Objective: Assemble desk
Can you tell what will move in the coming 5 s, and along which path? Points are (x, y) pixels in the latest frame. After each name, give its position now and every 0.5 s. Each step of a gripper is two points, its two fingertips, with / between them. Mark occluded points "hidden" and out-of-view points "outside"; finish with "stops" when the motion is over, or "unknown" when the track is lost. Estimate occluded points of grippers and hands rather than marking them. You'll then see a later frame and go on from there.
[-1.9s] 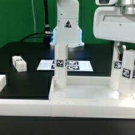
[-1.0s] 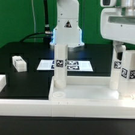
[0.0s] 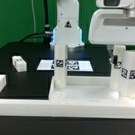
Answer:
gripper: (117, 63)/outside (122, 64)/outside (125, 64)/outside (125, 63)/outside (127, 63)/outside (131, 63)/outside (125, 62)/outside (120, 63)/outside (118, 64)/outside (115, 66)/outside (122, 66)/(134, 66)

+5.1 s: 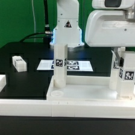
gripper: (122, 66)/(134, 66) (122, 65)/outside (124, 65)/outside (125, 65)/(133, 68) (123, 64)/outside (117, 64)/outside (117, 65)/outside (118, 66)/outside (120, 67)/outside (123, 67)/outside (122, 66)/outside

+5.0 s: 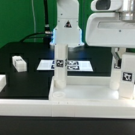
gripper: (122, 66)/outside (123, 66)/(134, 68) (127, 66)/(133, 69) (128, 66)/(133, 69) (123, 65)/outside (117, 65)/outside (115, 67)/outside (119, 68)/outside (123, 68)/outside (122, 67)/(134, 69) (124, 67)/(133, 69)

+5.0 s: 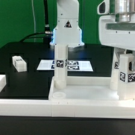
gripper: (124, 67)/(133, 69) (129, 67)/(133, 69) (123, 65)/outside (119, 65)/outside (117, 66)/outside (121, 67)/outside (124, 67)/outside (122, 66)/outside (124, 66)/(134, 68) (126, 66)/(134, 69) (121, 65)/outside

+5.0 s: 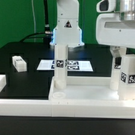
white desk leg: (128, 78) (128, 78) (128, 78) (128, 78) (127, 78) (122, 77) (114, 77) (116, 76) (111, 77) stops
white desk top: (93, 92) (93, 92) (93, 92) (93, 92) (92, 91) (89, 89) (85, 88) (85, 88) (83, 88) stops
gripper: (121, 65)/outside (117, 66)/outside (116, 67)/outside (121, 67)/outside (124, 67)/outside (115, 66)/(128, 68) (107, 66)/(123, 69) (100, 53)/(127, 56) (77, 45)/(104, 47) (60, 51)/(86, 53) (50, 51)/(76, 53)

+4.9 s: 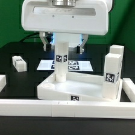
gripper: (50, 51)/(76, 53) (23, 53)/(48, 55) (15, 54)/(40, 57) (1, 59)/(25, 61) outside/(23, 61) outside/(17, 62) outside/(17, 61) (3, 63)/(24, 63) (8, 67)/(29, 65) outside/(20, 62) (0, 63)/(21, 61)

